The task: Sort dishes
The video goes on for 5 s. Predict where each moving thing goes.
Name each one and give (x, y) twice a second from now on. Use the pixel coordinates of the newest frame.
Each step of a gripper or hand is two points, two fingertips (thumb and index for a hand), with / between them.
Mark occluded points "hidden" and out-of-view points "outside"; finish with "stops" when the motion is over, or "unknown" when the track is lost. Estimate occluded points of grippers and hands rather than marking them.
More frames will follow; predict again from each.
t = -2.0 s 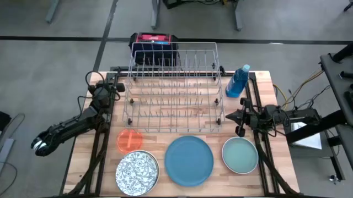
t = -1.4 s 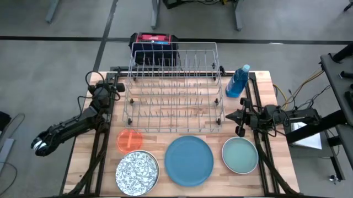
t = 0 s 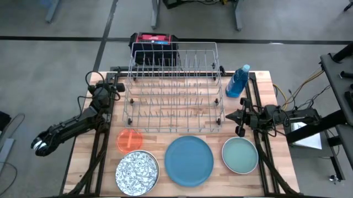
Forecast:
robot's left gripper: (108, 76)/(108, 76) (108, 76)/(108, 76) (109, 76)/(109, 76) (116, 74)/(116, 74) (125, 67)/(125, 67) (135, 89)/(135, 89) (143, 118)/(143, 118) (150, 125)/(150, 125) (161, 153)/(161, 153) (173, 163)/(173, 163) (178, 170)/(178, 170)
robot's right gripper: (225, 117)/(225, 117) (225, 117)/(225, 117) (225, 117)/(225, 117) (225, 117)/(225, 117) (225, 117)/(225, 117) (237, 101)/(237, 101) (241, 108)/(241, 108) (222, 105)/(222, 105) (220, 129)/(220, 129) (221, 150)/(221, 150) (218, 154)/(219, 153)

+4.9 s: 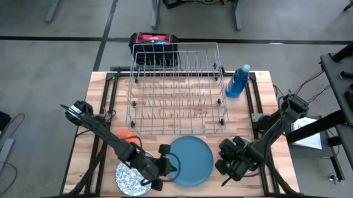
large blue plate: (189, 161) (189, 161) (189, 161) (190, 161) (191, 163) (191, 168) (192, 167) (190, 161) (189, 155) stops
robot's left gripper: (177, 170)/(177, 170) (180, 167)/(180, 167) (179, 168)/(179, 168) (180, 169)/(180, 169) (182, 170)/(182, 170) (186, 164)/(186, 164) (193, 165)/(193, 165) (185, 154)/(185, 154) (176, 146)/(177, 153) (178, 150)/(178, 153) (178, 152)/(178, 152)
robot's right gripper: (219, 153)/(219, 153) (213, 154)/(216, 151) (208, 153)/(213, 148) (210, 153)/(215, 148) (207, 156)/(210, 152) (206, 153)/(207, 153) (206, 147)/(206, 147) (203, 139)/(203, 139) (205, 138)/(205, 138) (203, 143)/(203, 143) (203, 153)/(204, 148)

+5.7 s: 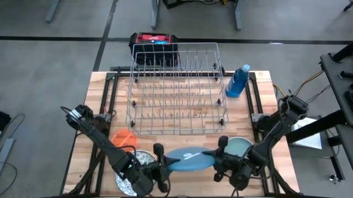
large blue plate: (190, 159) (192, 158) (194, 157) (198, 157) (211, 164) (224, 172) (210, 152) (187, 83) (182, 22) (168, 22) (166, 22)
robot's left gripper: (180, 161)/(180, 165) (169, 164)/(169, 172) (160, 160)/(161, 168) (152, 141)/(156, 146) (143, 134)/(147, 140) (147, 143)/(149, 150) (146, 139)/(148, 146) (137, 115)/(141, 121) (126, 88)/(131, 93) (130, 93)/(133, 99) (122, 81)/(127, 87)
robot's right gripper: (202, 154)/(202, 153) (210, 153)/(210, 153) (214, 153)/(214, 153) (198, 153)/(198, 153) (217, 167)/(217, 167) (237, 170)/(237, 170) (214, 156)/(213, 156) (205, 63)/(205, 63) (192, 30)/(192, 30) (181, 25)/(181, 25) (179, 27)/(179, 27)

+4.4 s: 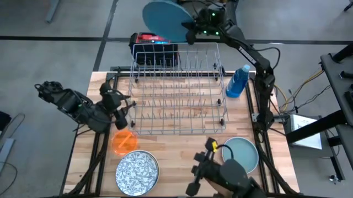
large blue plate: (169, 21) (166, 23) (166, 17) (162, 30) (158, 41) (157, 48) (157, 49) (156, 54) (156, 56) stops
human hand: (204, 178)/(210, 167) (200, 174)/(206, 163) (195, 172)/(203, 161) (191, 177)/(198, 166) (188, 182)/(194, 171) (187, 185)/(191, 175) (187, 186)/(191, 175) (184, 185)/(188, 175) (183, 186)/(188, 175) stops
robot's left gripper: (131, 97)/(134, 103) (122, 82)/(127, 88) (121, 81)/(126, 87) (119, 80)/(125, 86) (119, 80)/(124, 86) (121, 84)/(126, 90) stops
robot's right gripper: (182, 24)/(182, 24) (179, 27)/(179, 26) (178, 22)/(178, 22) (172, 35)/(172, 35) (170, 44)/(171, 44) (169, 49)/(169, 48) (169, 49)/(169, 49) (167, 55)/(167, 55) (167, 57)/(167, 56) stops

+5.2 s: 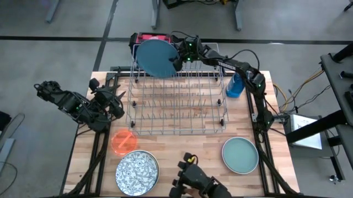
human hand: (184, 190)/(191, 174) (186, 192)/(193, 174) (191, 191)/(199, 174) (195, 194)/(202, 177) outside outside outside outside outside outside outside
robot's left gripper: (121, 85)/(126, 91) (121, 86)/(126, 92) (122, 87)/(126, 92) (128, 96)/(132, 101) (136, 127)/(138, 134) (130, 149)/(131, 156) (125, 173)/(124, 180) (124, 176)/(124, 183) (125, 174)/(125, 181) (128, 173)/(128, 180) (130, 172)/(130, 179)
robot's right gripper: (169, 60)/(171, 56) (170, 60)/(174, 55) (176, 59)/(180, 53) (183, 61)/(186, 54) (188, 94)/(189, 88) (197, 134)/(196, 129) (190, 158)/(190, 157) (173, 170)/(173, 170) (165, 167)/(165, 166) (164, 166)/(165, 164) (159, 168)/(162, 163)

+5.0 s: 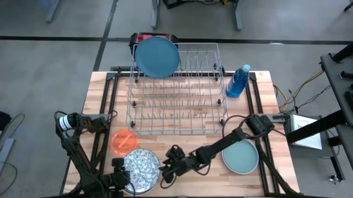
robot's left gripper: (130, 172)/(130, 179) (131, 171)/(131, 177) (133, 170)/(133, 176) (135, 169)/(135, 175) (134, 167)/(135, 173) (126, 156)/(129, 164) (124, 156)/(128, 164) (127, 161)/(128, 162) (130, 161)/(130, 161) (134, 163)/(134, 163) (135, 164)/(135, 166)
robot's right gripper: (159, 168)/(162, 163) (155, 169)/(159, 163) (153, 164)/(157, 160) (154, 157)/(154, 157) (153, 156)/(153, 156) (150, 157)/(150, 156) (149, 158)/(149, 158) (148, 158)/(148, 158) (149, 163)/(149, 160) (147, 167)/(148, 160) (146, 165)/(146, 163)

